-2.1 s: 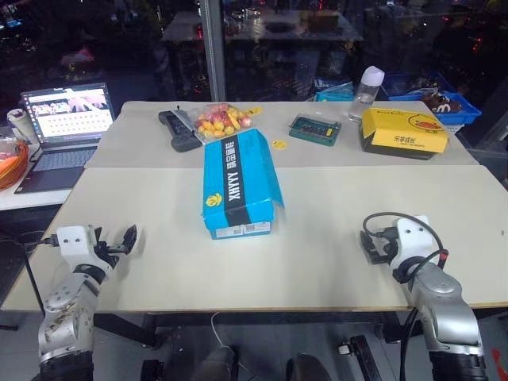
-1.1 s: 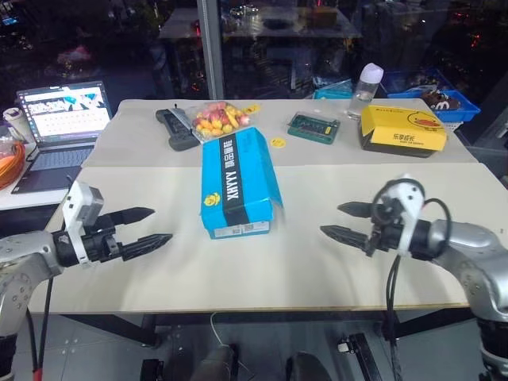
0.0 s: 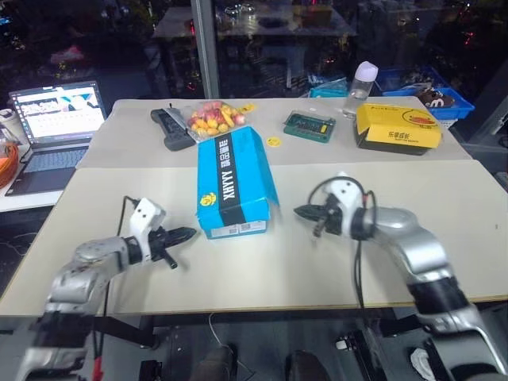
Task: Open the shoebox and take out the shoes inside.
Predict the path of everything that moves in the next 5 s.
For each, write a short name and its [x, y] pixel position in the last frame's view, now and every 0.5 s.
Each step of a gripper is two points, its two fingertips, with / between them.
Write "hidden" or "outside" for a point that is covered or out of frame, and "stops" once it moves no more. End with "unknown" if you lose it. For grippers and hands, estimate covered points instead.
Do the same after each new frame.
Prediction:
blue shoebox with hinged lid: [235, 183] [243, 193] [249, 206] [255, 214] [254, 212] [240, 206] [209, 209] [202, 224] stops
cream patterned child's shoe: hidden hidden hidden hidden hidden hidden [227, 221] [216, 222] [213, 222] [212, 222] [211, 218]
cream patterned child's shoe: hidden hidden hidden hidden hidden hidden [257, 218] [245, 218] stops
left gripper: [195, 230]/[196, 233] [207, 235]/[207, 238] [209, 249]/[209, 252] [200, 267]/[201, 269] [192, 283]/[193, 285] [197, 281]/[198, 283] [164, 268]/[165, 271] [116, 222]/[119, 228] [129, 217]/[139, 238] [134, 207]/[146, 239] [133, 205]/[148, 237]
right gripper: [294, 209]/[294, 211] [288, 210]/[288, 213] [292, 226]/[292, 229] [295, 234]/[295, 238] [289, 220]/[289, 223] [263, 182]/[263, 185] [205, 129]/[205, 132] [220, 179]/[220, 185] [230, 199]/[231, 220] [226, 195]/[226, 218] [224, 200]/[222, 210]

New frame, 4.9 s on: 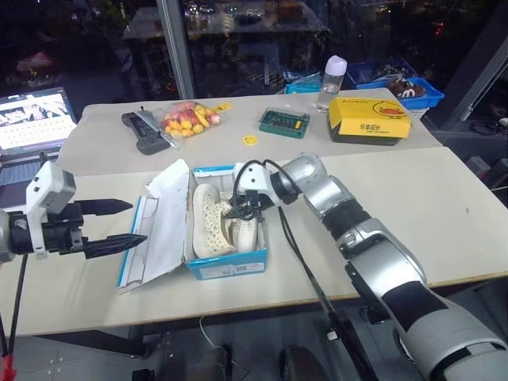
blue shoebox with hinged lid: [198, 225] [203, 218] [199, 219] [195, 219] [195, 219] [195, 219] [196, 219] [198, 218] [198, 217] [193, 216] [195, 214]
cream patterned child's shoe: [212, 222] [209, 200] [256, 182] [324, 188] [315, 187] [305, 183] stops
cream patterned child's shoe: [241, 219] [245, 211] [236, 210] [229, 211] [229, 211] [229, 211] [232, 212] [236, 212] [237, 213] [203, 184] [283, 139]
left gripper: [133, 206]/[148, 237] [133, 205]/[148, 235] [138, 206]/[153, 237] [142, 208]/[157, 238] [143, 208]/[158, 237] [144, 207]/[160, 237] [146, 207]/[162, 236] [145, 208]/[161, 237] [145, 208]/[161, 237] [148, 205]/[164, 233] [152, 203]/[169, 231]
right gripper: [226, 205]/[223, 217] [217, 180]/[217, 183] [266, 171]/[266, 174] [334, 187]/[334, 190] [299, 169]/[299, 187] [253, 142]/[254, 176] [214, 180]/[218, 206] [219, 191]/[222, 210] [221, 203]/[221, 209] [193, 159]/[193, 162] [287, 117]/[287, 121]

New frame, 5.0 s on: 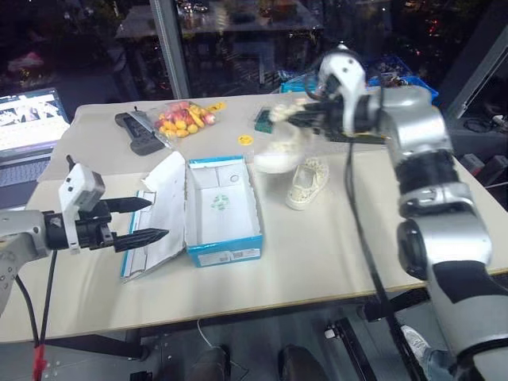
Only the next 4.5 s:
blue shoebox with hinged lid: [195, 214] [193, 215] [193, 215] [195, 214] [196, 214] [194, 215] [194, 215] [195, 215] [200, 213] [206, 211]
cream patterned child's shoe: [307, 183] [314, 181] [318, 182] [310, 182] [305, 182] [302, 181] [302, 181] [303, 181] [307, 183] [313, 185]
cream patterned child's shoe: [283, 139] [351, 178] [350, 183] [340, 161] [340, 157] [345, 173] [342, 188] [344, 188] [348, 191] [354, 194]
left gripper: [152, 203]/[169, 231] [159, 204]/[175, 232] [159, 204]/[175, 232] [159, 205]/[174, 233] [159, 207]/[174, 235] [158, 209]/[173, 236] [158, 208]/[174, 236] [158, 207]/[175, 235] [112, 209]/[139, 221] [40, 214]/[82, 202]
right gripper: [287, 117]/[287, 121] [351, 164]/[351, 167] [346, 171]/[346, 174] [342, 142]/[342, 145] [345, 137]/[345, 139] [348, 154]/[348, 156] [349, 165]/[345, 172] [355, 155]/[339, 175] [350, 181]/[331, 195] [375, 201]/[349, 204]

